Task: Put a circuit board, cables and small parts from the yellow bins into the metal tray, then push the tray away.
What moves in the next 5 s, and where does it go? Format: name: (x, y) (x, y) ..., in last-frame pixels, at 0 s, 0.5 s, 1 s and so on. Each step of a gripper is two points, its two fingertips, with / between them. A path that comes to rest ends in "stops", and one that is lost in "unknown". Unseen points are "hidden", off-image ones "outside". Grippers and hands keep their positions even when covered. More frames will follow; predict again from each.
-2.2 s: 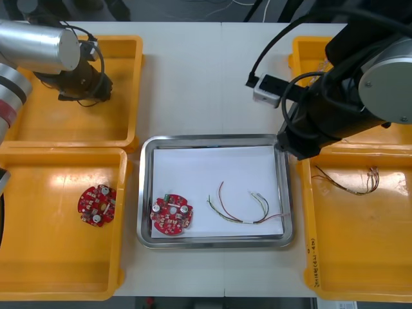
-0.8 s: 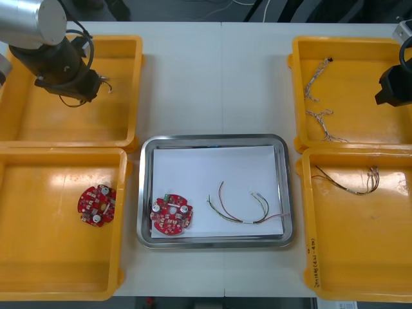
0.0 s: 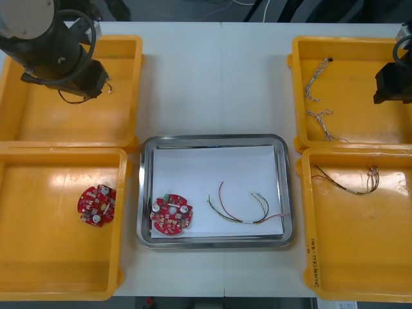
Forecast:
small metal motor with wire: (84, 90) (113, 102) (153, 131) hidden hidden hidden hidden hidden hidden (162, 170) (162, 170)
white twisted cable: (324, 125) (324, 125) (324, 125) (324, 125) (324, 125) (324, 125) (331, 121) (341, 117) (352, 112) (360, 109) (360, 109)
left gripper: (82, 85)/(90, 90) (111, 97)/(120, 102) (149, 126)/(158, 130) (158, 151)/(167, 154) (158, 162)/(167, 165) (156, 166)/(170, 169) (153, 163)/(176, 169) (129, 145)/(158, 150) (99, 123)/(134, 126) (73, 103)/(111, 105) (56, 93)/(91, 97)
right gripper: (375, 102)/(405, 101) (346, 93)/(373, 97) (335, 95)/(360, 104) (326, 101)/(348, 112) (319, 107)/(337, 117) (320, 111)/(332, 117) (333, 106)/(341, 110) (344, 98)/(355, 104) (353, 90)/(371, 98) (361, 83)/(384, 93) (364, 83)/(388, 89)

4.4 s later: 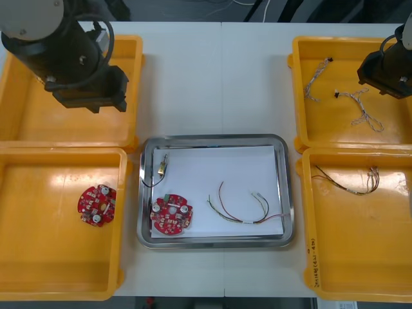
left gripper: (76, 105)/(115, 107) (60, 95)/(95, 98) (43, 85)/(76, 90) (36, 79)/(64, 87) (42, 82)/(63, 91) (42, 77)/(57, 88) (43, 75)/(59, 86) (44, 76)/(57, 88) (46, 77)/(56, 89) (55, 78)/(62, 91) (64, 79)/(69, 93)
right gripper: (360, 83)/(383, 93) (364, 83)/(387, 89) (367, 83)/(392, 85) (368, 85)/(393, 84) (366, 90)/(389, 85) (363, 100)/(379, 90) (360, 106)/(373, 93) (357, 107)/(368, 94) (354, 107)/(364, 94) (353, 106)/(361, 96) (353, 105)/(359, 98)

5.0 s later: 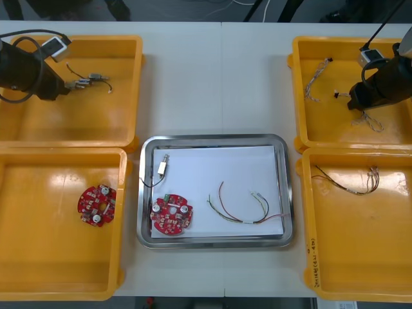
small metal motor with wire: (70, 85) (70, 85) (70, 85) (70, 85) (71, 84) (74, 90) (77, 96) (79, 102) stops
small metal motor with wire: (87, 82) (87, 82) (87, 82) (87, 80) (88, 74) stops
white twisted cable: (360, 109) (372, 104) (384, 100) (394, 96) (402, 92) (368, 105) (334, 117) (300, 130) (277, 146) (252, 160) (236, 173)
left gripper: (64, 79)/(69, 93) (65, 80)/(70, 92) (67, 81)/(71, 91) (68, 81)/(72, 90) (68, 82)/(72, 89) (68, 88)/(74, 98) (67, 95)/(76, 108) (67, 101)/(77, 117) (49, 88)/(63, 100) (45, 80)/(61, 91) (53, 82)/(69, 94)
right gripper: (353, 105)/(359, 98) (367, 99)/(372, 93) (381, 94)/(386, 88) (394, 90)/(399, 85) (407, 88)/(411, 82) (372, 102)/(376, 97) (336, 117)/(341, 112) (301, 132)/(305, 126) (277, 147)/(280, 141) (251, 161)/(253, 154) (234, 173)/(236, 167)

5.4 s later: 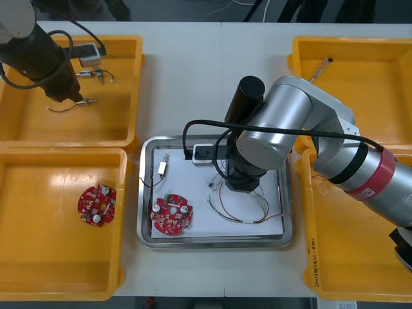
small metal motor with wire: (79, 102) (79, 102) (79, 102) (79, 102) (80, 108) (77, 108) (63, 102) (67, 89) (104, 87) (149, 103) (176, 142)
left gripper: (68, 89)/(81, 102) (72, 92)/(83, 106) (76, 95)/(86, 109) (79, 99)/(88, 114) (80, 103)/(86, 113) (77, 103)/(83, 110) (63, 96)/(69, 104) (66, 83)/(74, 89) (103, 81)/(112, 87) (148, 97)/(157, 102) (173, 137)/(182, 140)
right gripper: (235, 179)/(236, 173) (235, 181)/(237, 170) (234, 183)/(237, 168) (241, 179)/(245, 158) (254, 153)/(262, 132) (274, 138)/(287, 117) (310, 132)/(326, 114) (358, 140)/(376, 123) (391, 152)/(406, 135) (404, 158)/(411, 141) (396, 169)/(410, 150)

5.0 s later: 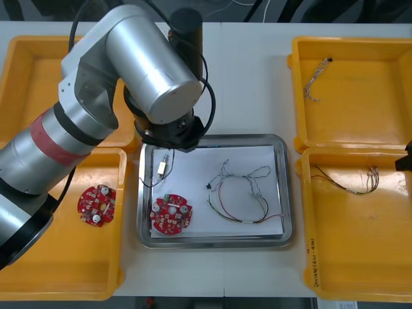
small metal motor with wire: (176, 142) (191, 171) (190, 171) stops
left gripper: (173, 137)/(182, 140) (188, 167)/(196, 169) (187, 167)/(196, 170) (185, 167)/(196, 170) (179, 164)/(198, 171) (150, 151)/(179, 159) (106, 133)/(141, 138) (62, 116)/(100, 120) (17, 138)/(51, 137) (8, 159)/(40, 157) (3, 171)/(34, 168)
right gripper: (396, 169)/(410, 150) (398, 174)/(411, 155) (398, 176)/(411, 156) (398, 176)/(411, 157) (398, 176)/(411, 157) (397, 174)/(411, 156) (376, 167)/(392, 150) (332, 152)/(350, 135) (284, 162)/(300, 144) (248, 198)/(262, 179) (223, 230)/(233, 210)

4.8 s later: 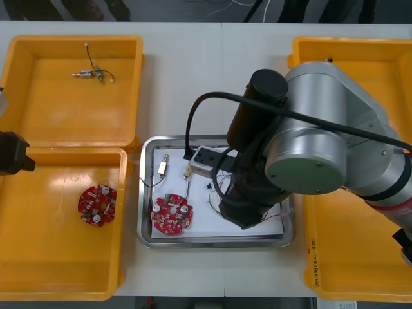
small metal motor with wire: (162, 170) (162, 170) (162, 170) (162, 170) (162, 170) (162, 170) (162, 170) (162, 168) (162, 165) (161, 159) (161, 147)
small metal motor with wire: (188, 171) (188, 171) (188, 171) (188, 171) (188, 171) (188, 171) (188, 171) (188, 170) (188, 167) (188, 161) (187, 148)
white twisted cable: (238, 178) hidden (238, 178) (238, 178) (238, 178) (238, 178) (238, 178) (238, 177) (238, 175) (237, 169) (236, 155)
metal tray lined with white paper: (216, 191) (216, 191) (216, 191) (216, 191) (216, 191) (216, 191) (216, 191) (215, 190) (214, 188) (214, 182) (214, 166)
round red circuit board: (171, 214) (171, 214) (171, 214) (171, 214) (171, 214) (171, 214) (171, 214) (171, 213) (170, 209) (170, 203) (170, 190)
multicolored wire harness: (245, 209) hidden hidden (245, 209) (245, 209) (245, 209) (245, 209) (244, 208) (243, 206) (243, 199) (243, 183)
right gripper: (229, 217)/(242, 198) (216, 245)/(223, 223) (218, 258)/(220, 235) (218, 258)/(219, 236) (215, 255)/(216, 234) (214, 253)/(215, 236) (214, 250)/(215, 239) (213, 248)/(214, 241) (211, 246)/(212, 239) (212, 238)/(212, 232) (214, 220)/(214, 213)

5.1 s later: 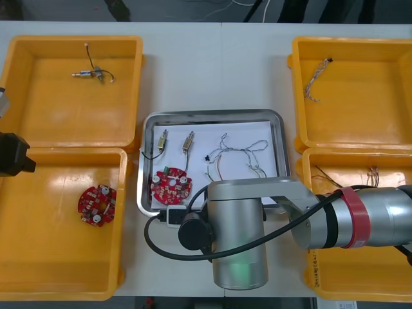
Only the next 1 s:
small metal motor with wire: (161, 144) (161, 129) (162, 113)
small metal motor with wire: (187, 145) (188, 129) (188, 114)
white twisted cable: (236, 151) (236, 135) (235, 119)
metal tray lined with white paper: (214, 162) (215, 145) (215, 127)
round red circuit board: (171, 186) (172, 168) (173, 151)
multicolored wire harness: (243, 179) (242, 161) (242, 144)
right gripper: (214, 215)/(214, 209) (214, 195)/(214, 188) (213, 175)/(213, 168)

